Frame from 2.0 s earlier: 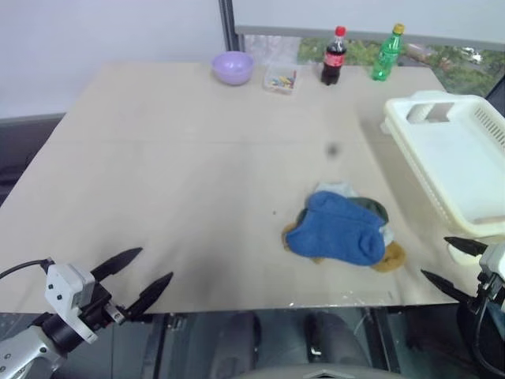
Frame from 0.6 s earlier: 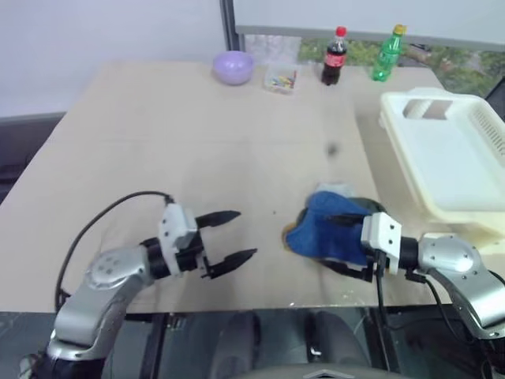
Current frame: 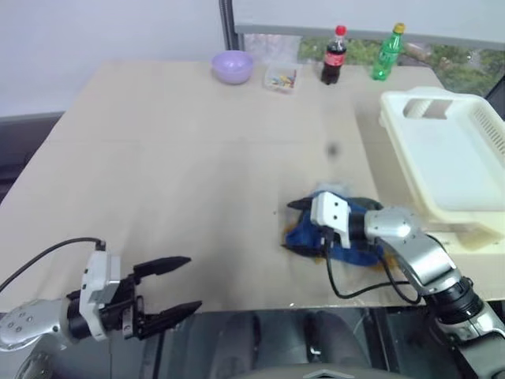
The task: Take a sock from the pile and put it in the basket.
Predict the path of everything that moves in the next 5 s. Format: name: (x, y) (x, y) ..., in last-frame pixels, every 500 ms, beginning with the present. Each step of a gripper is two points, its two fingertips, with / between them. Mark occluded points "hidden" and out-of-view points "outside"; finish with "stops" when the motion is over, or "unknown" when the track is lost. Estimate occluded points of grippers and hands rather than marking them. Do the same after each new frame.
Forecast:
blue sock: (334, 238) (332, 240) (305, 234) (251, 225) (221, 223) (217, 223) (219, 223) (211, 226) (203, 228) (198, 229) (208, 223)
left gripper: (191, 259)/(202, 302) (186, 257)/(203, 298) (185, 249)/(205, 286) (167, 233)/(195, 256) (140, 215)/(175, 221) (172, 212)/(198, 223) (178, 216)/(183, 220) (178, 207)/(185, 212) (178, 198)/(188, 204) (154, 213)/(168, 220) (174, 230)/(179, 234)
right gripper: (286, 205)/(281, 246) (294, 223)/(295, 237) (269, 216)/(271, 220) (223, 190)/(225, 201) (204, 178)/(207, 209) (294, 186)/(288, 228) (298, 190)/(290, 234) (286, 186)/(277, 228) (275, 182)/(263, 223) (251, 180)/(239, 216) (241, 204)/(235, 220)

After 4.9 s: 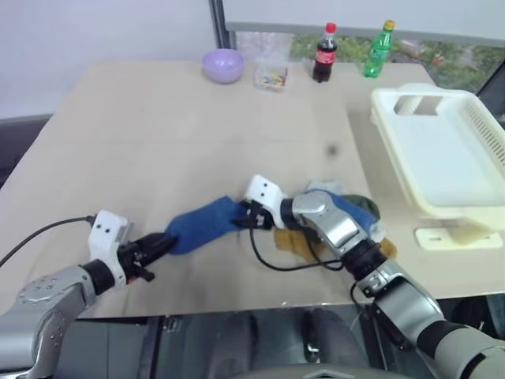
blue sock: (205, 225) (220, 216) stops
blue sock: (339, 225) (339, 225) (339, 225) (340, 225) (338, 224) (322, 216) (294, 203) (265, 190) (260, 187) (252, 185) (243, 189)
left gripper: (172, 234)/(178, 238) (182, 216)/(185, 218) (205, 207)/(210, 220) (215, 211)/(222, 229) (213, 217)/(221, 235) (211, 211)/(220, 227) (215, 192)/(222, 201) (220, 174)/(224, 176) (225, 173)/(233, 176) (211, 174)/(215, 176) (189, 186)/(194, 188)
right gripper: (238, 203)/(231, 221) (254, 209)/(252, 218) (314, 202)/(304, 224) (330, 206)/(324, 220) (320, 206)/(320, 210) (306, 199)/(306, 202) (294, 194)/(294, 197) (282, 188)/(282, 192) (280, 184)/(280, 188) (273, 181)/(273, 185) (261, 186)/(261, 190)

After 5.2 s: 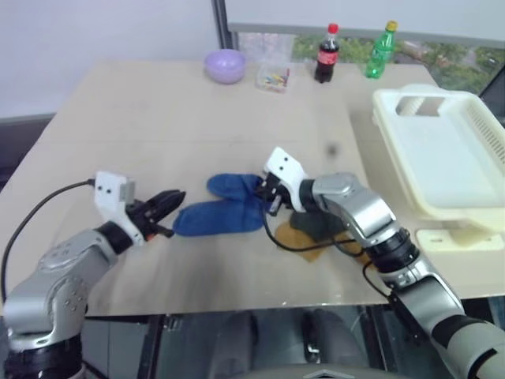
blue sock: (240, 190) (240, 188) (235, 186) (214, 198) (216, 211) (219, 212) (219, 212) (219, 212) (219, 212) (220, 212) (224, 211)
left gripper: (181, 190)/(186, 193) (201, 177)/(216, 181) (204, 176)/(208, 178) (173, 191)/(177, 194) (176, 205)/(180, 207) (180, 208)/(193, 212) (179, 218)/(194, 220) (185, 221)/(203, 223) (182, 223)/(201, 224) (175, 223)/(197, 219) (207, 219)/(212, 221)
right gripper: (256, 188)/(256, 192) (257, 184)/(257, 188) (258, 181)/(258, 185) (246, 185)/(247, 188) (247, 197)/(248, 201) (255, 187)/(246, 204) (252, 197)/(247, 210) (242, 207)/(240, 215) (238, 212)/(238, 217) stops

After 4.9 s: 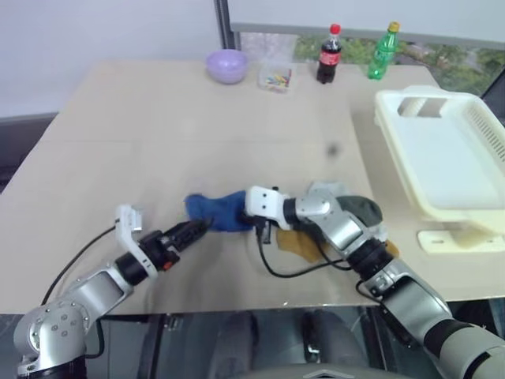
blue sock: (225, 214) (227, 213) (229, 212) (230, 212) (236, 211) (235, 210) (241, 210) (239, 211) (241, 212) (241, 212) (339, 161)
blue sock: (224, 211) (226, 210) (228, 209) (230, 208) (235, 208) (234, 207) (241, 208) (238, 209) (240, 210) (240, 210) (338, 159)
left gripper: (207, 219)/(212, 221) (208, 218)/(213, 221) (210, 217)/(215, 221) (209, 212)/(214, 215) (220, 187)/(226, 190) (249, 201)/(252, 205) (258, 206)/(263, 213) (236, 210)/(249, 225) (211, 213)/(231, 235) (190, 213)/(213, 239) (218, 180)/(240, 211)
right gripper: (240, 212)/(239, 217) (241, 212)/(240, 218) (242, 213)/(241, 218) (242, 213)/(241, 219) (243, 215)/(242, 220) (246, 214)/(245, 220) (263, 200)/(262, 219) (256, 178)/(240, 206) (252, 197)/(237, 222) (248, 209)/(242, 217) (341, 162)/(337, 167)

